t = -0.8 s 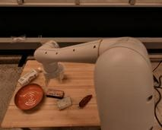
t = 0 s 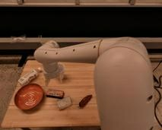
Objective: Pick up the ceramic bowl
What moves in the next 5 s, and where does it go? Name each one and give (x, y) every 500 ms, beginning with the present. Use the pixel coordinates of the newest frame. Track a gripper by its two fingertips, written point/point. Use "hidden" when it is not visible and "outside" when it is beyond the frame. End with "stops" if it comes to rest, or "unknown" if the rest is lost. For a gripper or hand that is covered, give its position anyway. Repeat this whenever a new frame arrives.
robot's right gripper: (46, 86)/(62, 82) (46, 86)/(62, 82) (46, 86)/(62, 82) (46, 86)/(62, 82) (40, 86)/(55, 82) (38, 89)/(52, 84) (37, 90)/(51, 86) (37, 92)/(50, 87) (36, 93)/(48, 88) (41, 91)/(43, 90) (42, 88)/(43, 87)

